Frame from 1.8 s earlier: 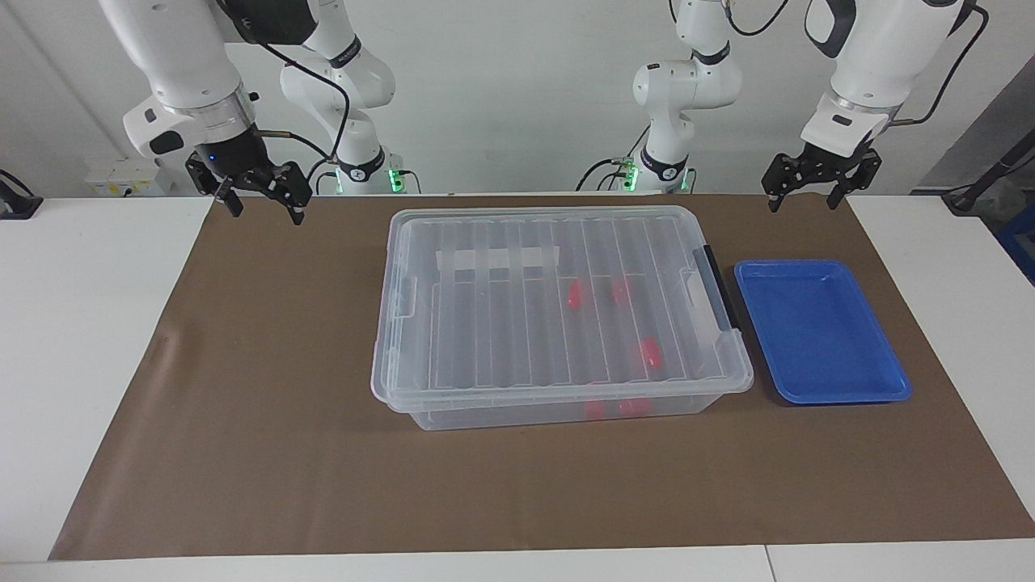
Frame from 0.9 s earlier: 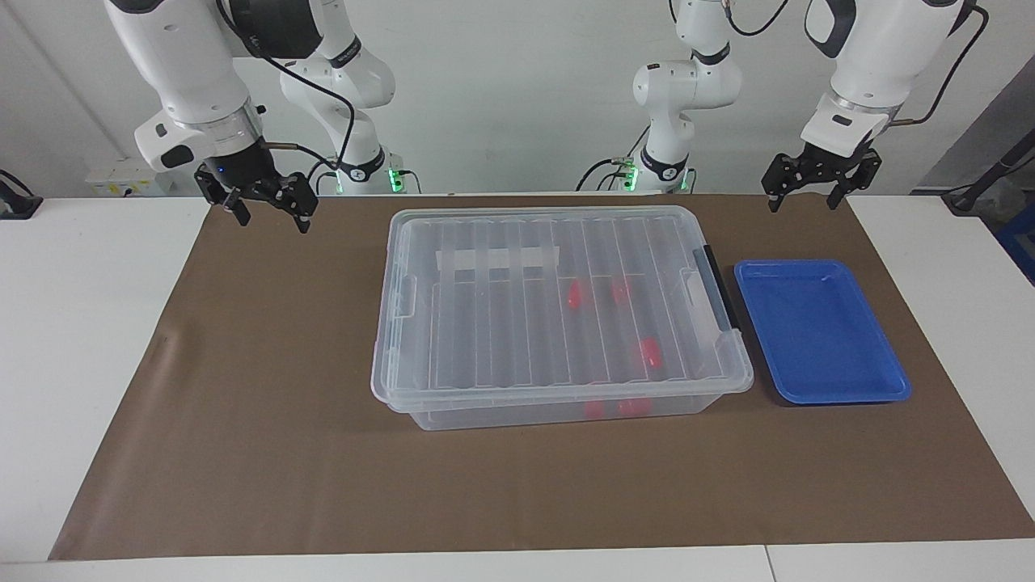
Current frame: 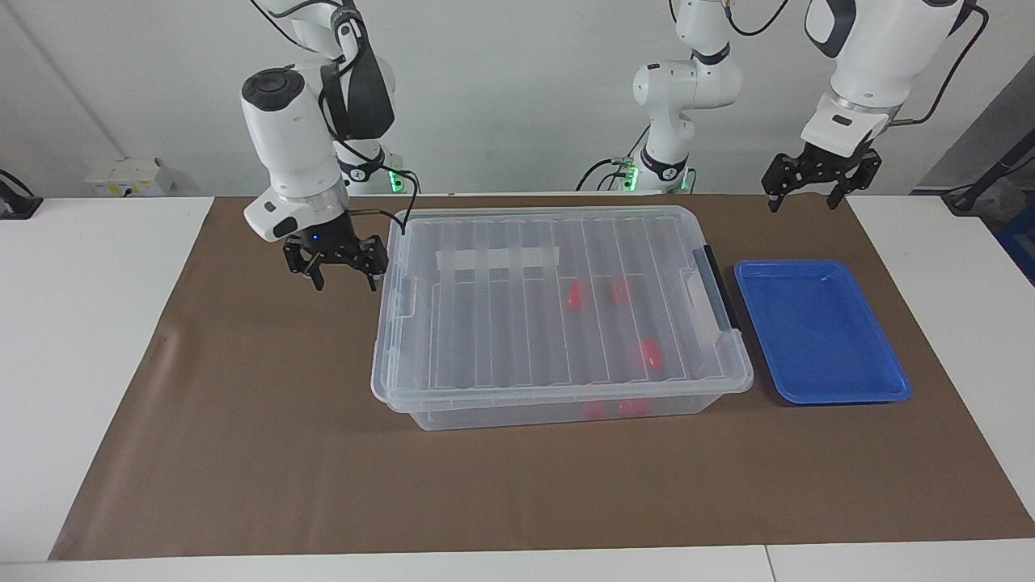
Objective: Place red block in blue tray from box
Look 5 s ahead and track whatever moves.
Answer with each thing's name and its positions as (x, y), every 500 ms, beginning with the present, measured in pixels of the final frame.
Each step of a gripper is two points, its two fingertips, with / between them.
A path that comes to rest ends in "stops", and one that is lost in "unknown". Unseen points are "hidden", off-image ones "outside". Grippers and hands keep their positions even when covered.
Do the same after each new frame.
clear plastic lid: (556, 304) (556, 304) (548, 304) (528, 304) (488, 306) (459, 306) (436, 307) (423, 307) stops
robot's left gripper: (777, 208)/(831, 205) (777, 208)/(831, 205) (777, 208)/(831, 205) (777, 208)/(831, 205) (777, 208)/(831, 205) (777, 207)/(831, 204) (768, 207)/(822, 205) (733, 219)/(779, 208) (683, 249)/(725, 238) (632, 296)/(672, 285) (635, 317)/(676, 306)
robot's right gripper: (323, 286)/(373, 287) (348, 297)/(397, 297) (342, 300)/(390, 301) (322, 302)/(370, 306) (282, 296)/(328, 303) (247, 293)/(295, 297) (230, 293)/(279, 296) (215, 291)/(264, 295) (212, 290)/(261, 294) (217, 270)/(269, 273) (254, 246)/(308, 251)

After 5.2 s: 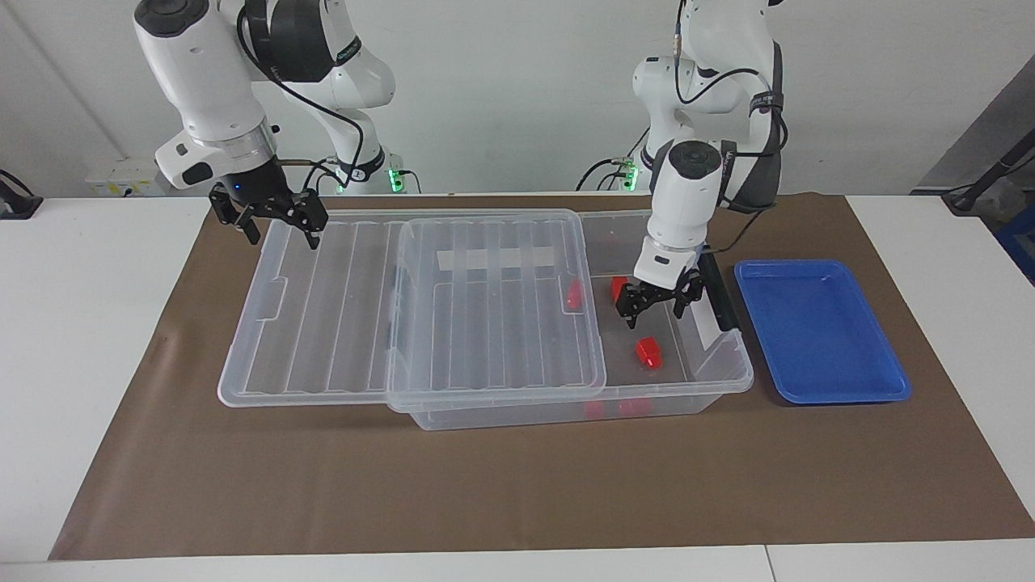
red block: (649, 352) (649, 352) (649, 352) (649, 352) (649, 352) (650, 354) (659, 333) (684, 289) (738, 257) (820, 255) (851, 271)
robot's left gripper: (634, 325)/(676, 316) (635, 339)/(677, 331) (630, 348)/(671, 340) (629, 351)/(669, 344) (631, 353)/(665, 347) (640, 354)/(655, 351) (650, 337)/(666, 334) (667, 289)/(683, 285) (728, 249)/(746, 246) (827, 245)/(847, 244) (841, 269)/(860, 269)
robot's right gripper: (259, 241)/(313, 245) (249, 226)/(307, 230) (233, 219)/(291, 225) (233, 215)/(291, 221) (220, 208)/(278, 215) (219, 209)/(277, 217) (219, 213)/(276, 221) (221, 219)/(277, 227) (226, 227)/(282, 235) (235, 219)/(289, 226) (231, 217)/(285, 225)

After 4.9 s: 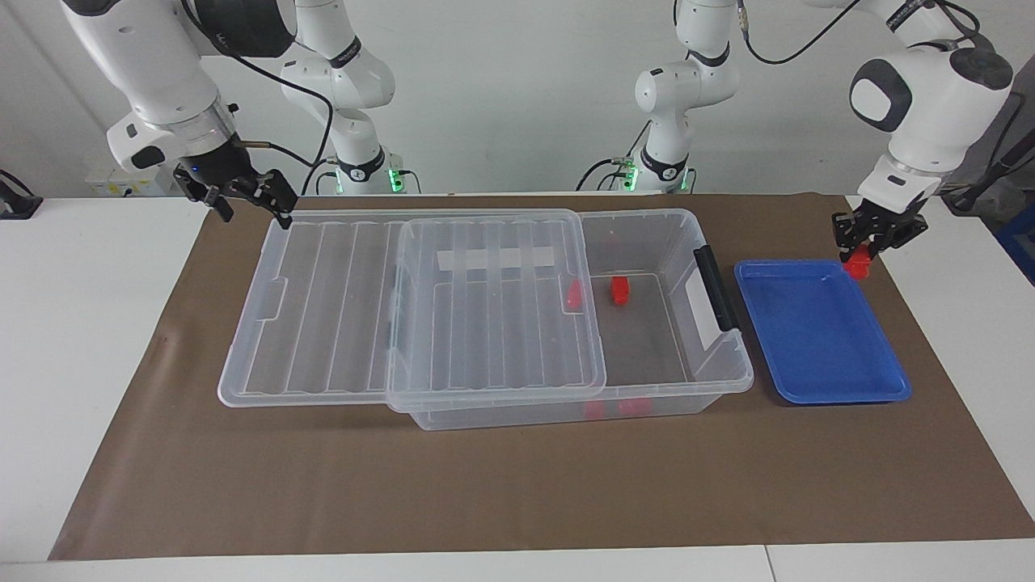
red block: (857, 264) (826, 301) (809, 316) (797, 328) stops
robot's left gripper: (848, 259)/(868, 259) (816, 299)/(834, 299) (799, 310)/(815, 310) (786, 328)/(801, 328) (785, 329)/(802, 328) (775, 327)/(816, 325) (799, 301)/(845, 301) (817, 238)/(868, 238) (810, 229)/(862, 230) (766, 232)/(817, 228) (778, 234)/(828, 231)
robot's right gripper: (231, 217)/(286, 225) (229, 218)/(283, 225) (226, 216)/(281, 223) (224, 215)/(280, 223) (224, 215)/(280, 223) (222, 215)/(278, 223) (222, 215)/(278, 223) (225, 220)/(277, 227) (223, 261)/(229, 262) (222, 300)/(222, 300) (231, 313)/(231, 313)

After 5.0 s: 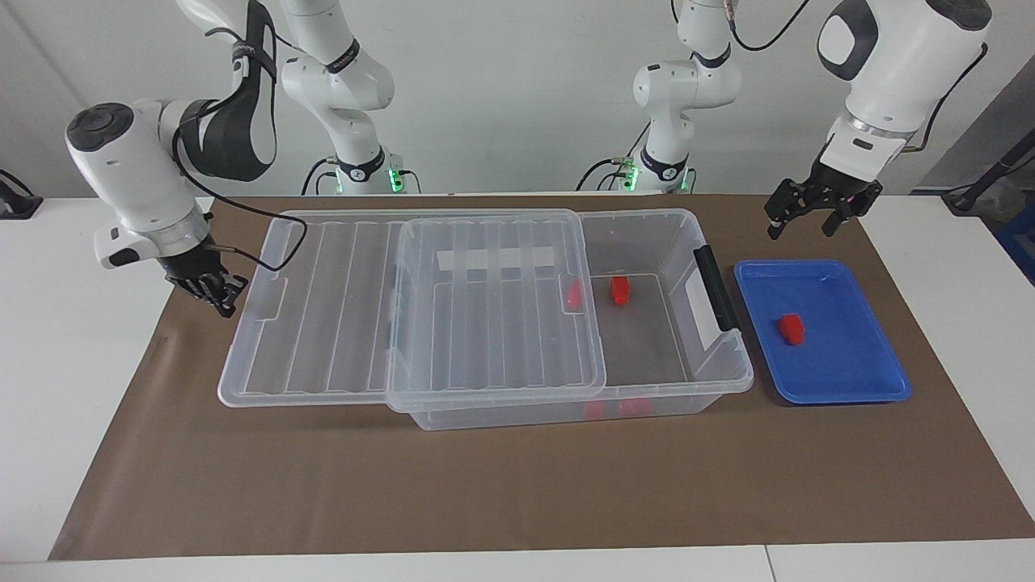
clear plastic lid: (417, 307) (445, 307) (483, 306) (517, 304) (534, 304) (549, 304) stops
robot's right gripper: (229, 313)/(230, 313) (264, 312)/(265, 312) (309, 303)/(310, 303) (346, 295)/(347, 295) (366, 290)/(366, 290) (380, 286)/(380, 286) (383, 285)/(384, 285) (384, 285)/(385, 285) (339, 280)/(345, 280) (274, 252)/(320, 254) (226, 225)/(282, 231)

